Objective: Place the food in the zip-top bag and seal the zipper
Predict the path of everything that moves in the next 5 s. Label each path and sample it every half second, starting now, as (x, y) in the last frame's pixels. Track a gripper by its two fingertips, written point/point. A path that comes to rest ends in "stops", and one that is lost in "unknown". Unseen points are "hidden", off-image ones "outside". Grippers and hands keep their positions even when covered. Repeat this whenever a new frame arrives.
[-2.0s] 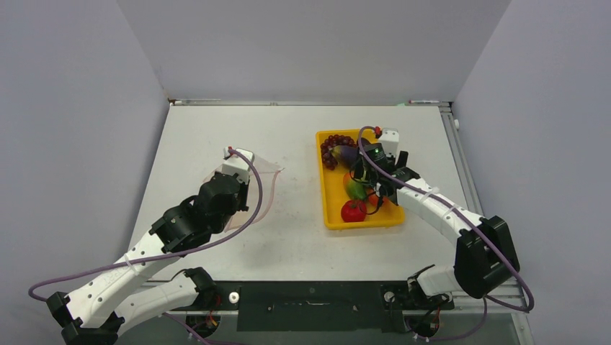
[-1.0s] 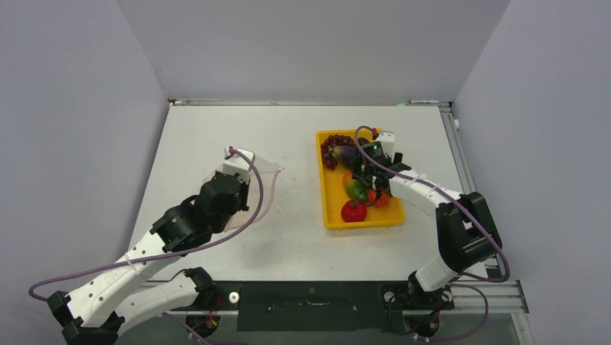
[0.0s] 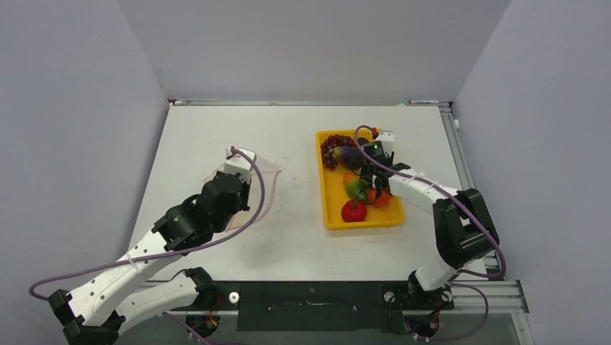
pale green cabbage: (368, 172) (370, 167) (366, 156) (338, 165) (308, 182) (281, 198) (267, 201) (265, 202) (258, 197) hidden hidden
robot's right gripper: (368, 172)/(379, 174) (369, 167)/(381, 169) (365, 157)/(378, 159) (338, 166)/(350, 164) (311, 183)/(322, 177) (281, 203)/(290, 193) (267, 205)/(278, 194) (269, 208)/(279, 198) (258, 201)/(270, 191) (252, 203)/(273, 187) (253, 204)/(279, 185)

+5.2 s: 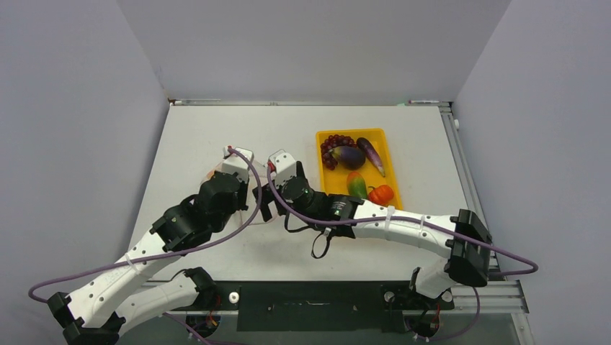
green and orange mango: (356, 187) (356, 187) hidden hidden (356, 187) (356, 187) (356, 187) (356, 187) (356, 180) (344, 175) (316, 182)
robot's right gripper: (257, 202)/(283, 184) (274, 191)/(303, 177) (308, 177)/(340, 170) (338, 178)/(369, 176) (342, 182)/(372, 181) (344, 183)/(371, 183) (346, 183)/(369, 183) (348, 185)/(363, 185) (350, 177)/(365, 177) (341, 171)/(357, 170) (313, 185)/(328, 180)

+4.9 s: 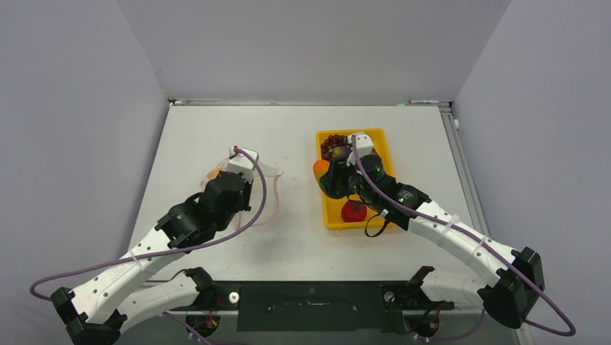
green and orange mango: (327, 177) (292, 193) (273, 197) (265, 197) (259, 195) (247, 199) stops
robot's right gripper: (323, 179)/(338, 176) (290, 197)/(303, 189) (273, 202)/(287, 193) (262, 203)/(277, 195) (255, 198)/(273, 191) (252, 196)/(277, 188) (263, 191)/(288, 182) (279, 204)/(302, 198) (275, 204)/(293, 203) (273, 208)/(285, 209) (274, 208)/(277, 208)

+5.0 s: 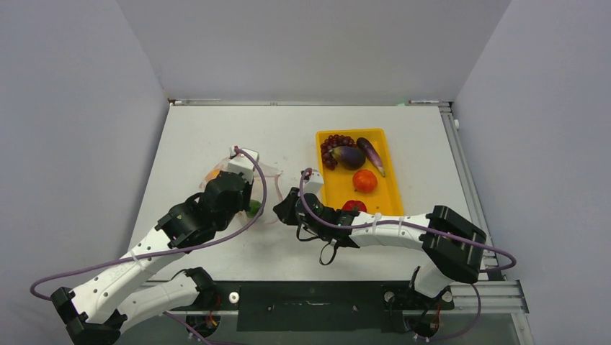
clear zip-top bag: (243, 193) (252, 189) (262, 183) (265, 177) (277, 182) (286, 191) (289, 192) (284, 178) (288, 179) (287, 191) (283, 186)
pale green cabbage: hidden (245, 197) (264, 199) (272, 197) (283, 201) (297, 212) (304, 216) (296, 199) (304, 204) (301, 214) (298, 213)
green and orange mango: (247, 201) (254, 205) (261, 205) (265, 199) (278, 203) (292, 210) (296, 209) (284, 195) (289, 192) (283, 214) (283, 202)
yellow bell pepper: (216, 179) (239, 184) (259, 184) (266, 180) (277, 180) (288, 190) (293, 193) (288, 174) (293, 186) (290, 195) (291, 192)
robot's left gripper: (246, 185)/(247, 185) (239, 182)/(240, 183) (236, 178)/(238, 178) (239, 170)/(240, 171) (262, 205)/(263, 205) (255, 168)/(256, 169) (268, 191)/(269, 191) (261, 167)/(262, 168) (268, 174)/(269, 174) (261, 180)/(262, 180) (258, 173)/(259, 173)
robot's right gripper: (274, 209)/(277, 209) (277, 198)/(279, 198) (282, 180)/(285, 180) (284, 158)/(286, 157) (295, 187)/(297, 186) (293, 163)/(296, 162) (294, 180)/(297, 179) (298, 159)/(300, 158) (295, 169)/(298, 168) stops

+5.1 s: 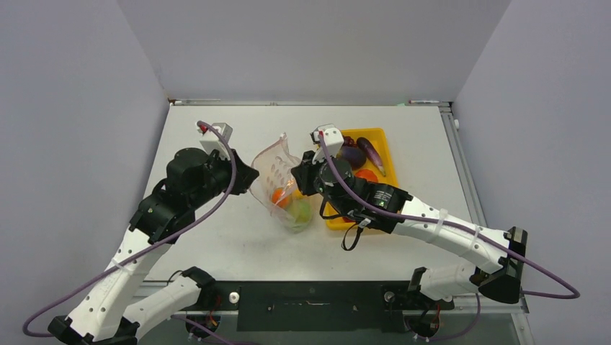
clear zip-top bag: (283, 185) (280, 186) (271, 186) (256, 185) (258, 189) (265, 192) stops
pale green cabbage: (298, 213) (292, 212) (281, 213) (258, 214) stops
green and orange mango: (283, 200) (276, 200) (267, 199) (248, 198) (243, 202) (247, 205) stops
yellow bell pepper: (291, 192) (290, 187) (282, 189) (258, 189) (253, 192) (257, 192) stops
robot's left gripper: (257, 171)/(258, 171) (254, 173)/(255, 173) (243, 165)/(244, 165) (232, 163)/(233, 163) (243, 170)/(244, 170) (255, 181)/(256, 181) (252, 181)/(253, 182) stops
robot's right gripper: (292, 170)/(295, 169) (295, 171)/(298, 170) (289, 169)/(292, 169) (272, 171)/(275, 170) (291, 174)/(293, 173) (302, 182)/(304, 181) (303, 184)/(308, 183) (307, 176)/(323, 173) (329, 170)/(354, 168) (350, 175)/(380, 177) (355, 177)/(382, 182)

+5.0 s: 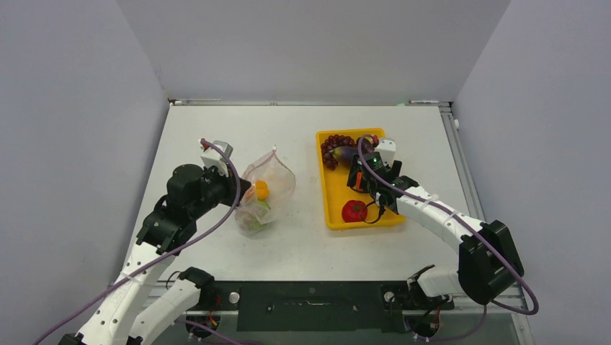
round red-orange fruit: (365, 181) (365, 181) (365, 179) (365, 175) (366, 170) (358, 159) (338, 158) (302, 166) (272, 177) (273, 178) (270, 185)
robot's right gripper: (355, 177)/(382, 182) (354, 178)/(380, 184) (354, 177)/(379, 184) (355, 178)/(375, 183) (358, 170)/(379, 175) (352, 159)/(374, 163) (332, 160)/(354, 160) (296, 175)/(318, 167) (266, 187)/(288, 173) stops

